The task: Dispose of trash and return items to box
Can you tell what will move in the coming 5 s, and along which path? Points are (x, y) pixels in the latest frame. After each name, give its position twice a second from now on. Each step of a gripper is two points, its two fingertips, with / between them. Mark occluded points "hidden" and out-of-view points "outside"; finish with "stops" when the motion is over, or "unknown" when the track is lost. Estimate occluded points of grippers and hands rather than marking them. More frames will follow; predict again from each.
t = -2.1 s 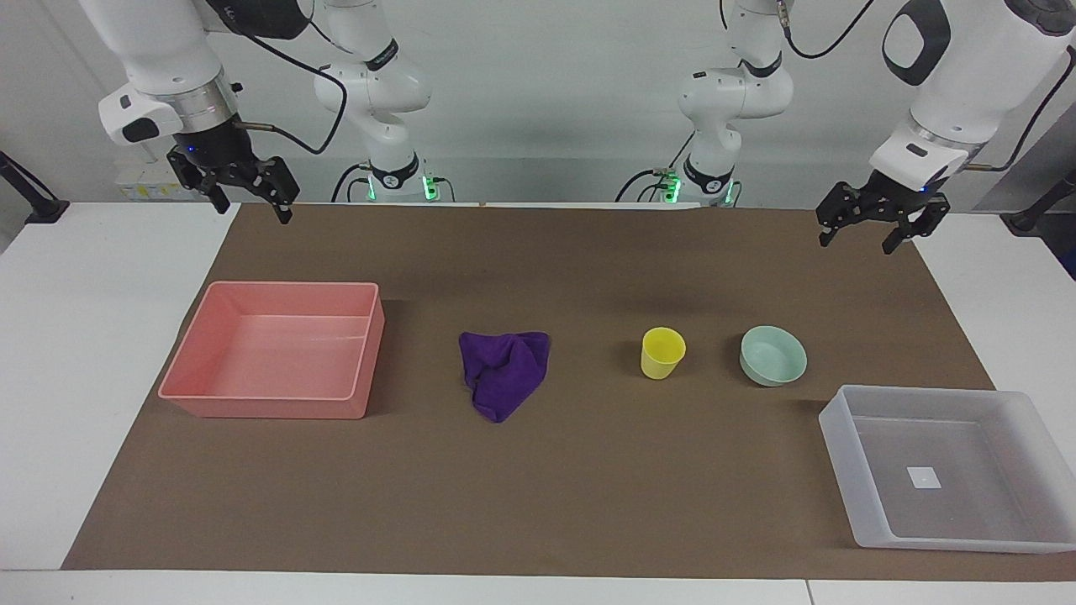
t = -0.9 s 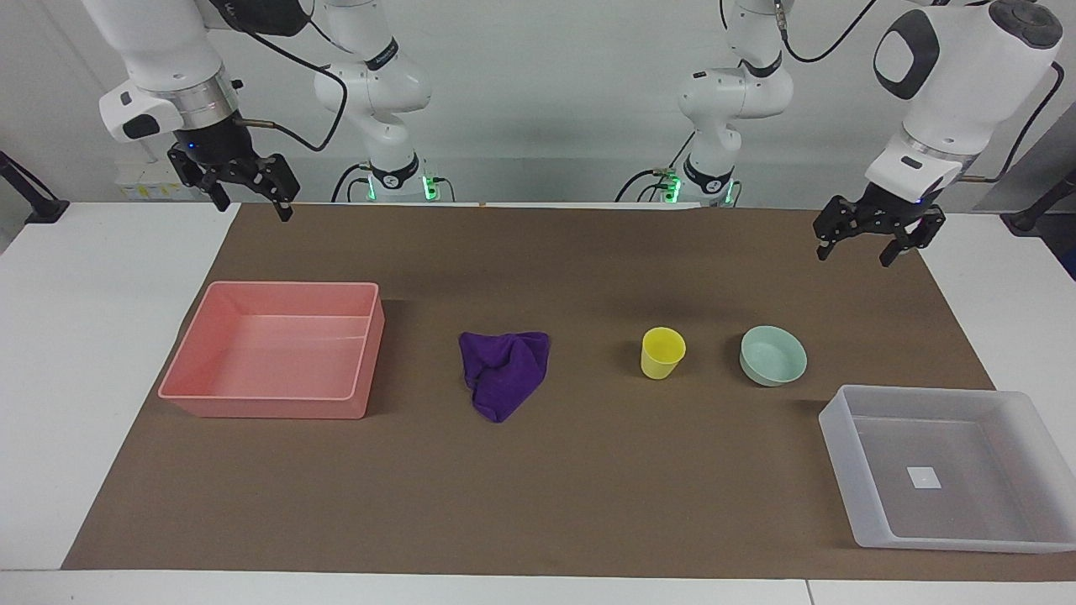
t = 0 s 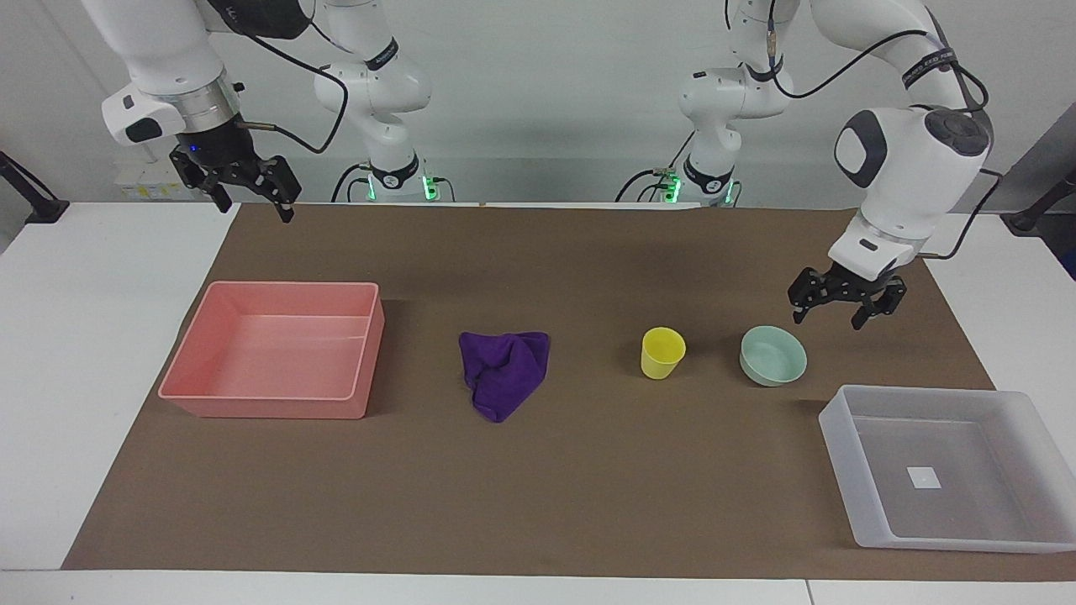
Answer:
mint green bowl: (773, 356) (773, 356) (773, 356) (773, 362) (784, 366) (844, 378) (911, 412) (941, 448) (943, 477) (934, 476) (933, 476)
robot's left gripper: (801, 320)/(855, 325) (787, 352)/(838, 356) (782, 372)/(828, 375) (796, 378)/(808, 378) (811, 369)/(812, 369) (870, 372)/(872, 372) (943, 406)/(944, 406) (987, 449)/(989, 449) (966, 466)/(967, 465) (956, 465)/(963, 459) (960, 468)/(989, 448)
robot's right gripper: (229, 208)/(287, 218) (227, 215)/(285, 224) (228, 215)/(286, 224) (228, 214)/(286, 223) (229, 214)/(286, 223) (232, 215)/(290, 223) (293, 248)/(352, 252) (366, 288)/(422, 291) (429, 324)/(481, 326) (472, 350)/(519, 352) (485, 355)/(529, 357)

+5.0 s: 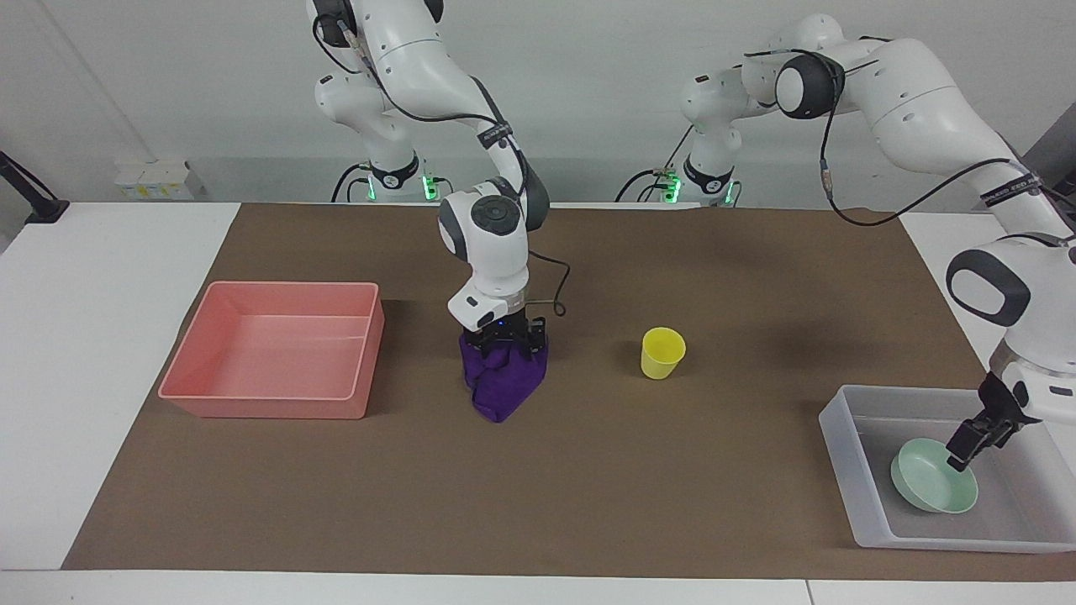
yellow cup: (662, 353) (662, 353) (662, 353) (662, 353) (662, 353) (662, 353) (672, 355) (695, 361) (785, 378) (877, 396) (927, 425)
purple cloth: (503, 371) (501, 373) (497, 359) (477, 333) (429, 319) (341, 327) (290, 340) (283, 353) (294, 358) (302, 360) (309, 361)
robot's left gripper: (960, 466)/(993, 445) (900, 394)/(952, 386) (811, 335)/(865, 336) (711, 334)/(762, 339) (677, 338)/(716, 343) (672, 352)/(701, 355) (680, 356)/(681, 356) (716, 361)/(717, 361) (811, 373)/(813, 373) (907, 389)/(908, 389) (961, 414)/(962, 414)
robot's right gripper: (485, 355)/(528, 357) (497, 360)/(505, 360) (495, 339)/(501, 339) (479, 306)/(485, 307) (426, 290)/(433, 291) (324, 303)/(332, 304) (257, 319)/(265, 320) (275, 336)/(282, 336) (286, 344)/(292, 345) (287, 347)/(297, 347) (267, 342)/(315, 345)

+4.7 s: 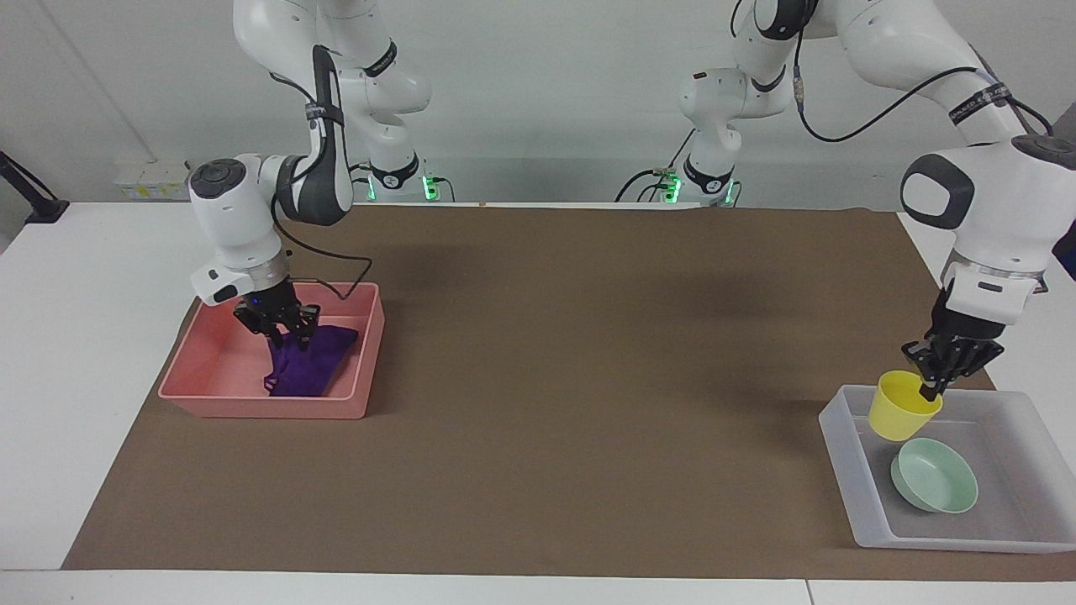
yellow cup: (903, 405) (941, 437) (947, 453) (940, 458) stops
robot's left gripper: (934, 397)/(936, 397) (970, 427)/(971, 426) (973, 448)/(974, 448) (969, 452)/(970, 452) (952, 455)/(975, 449) (929, 440)/(980, 432) (864, 376)/(920, 376) (852, 300)/(909, 305) (850, 257)/(908, 264) (841, 232)/(898, 238) (840, 230)/(898, 236)
robot's right gripper: (281, 346)/(304, 347) (264, 341)/(314, 343) (277, 322)/(329, 326) (265, 277)/(321, 283) (239, 230)/(298, 239) (230, 209)/(290, 218) stops

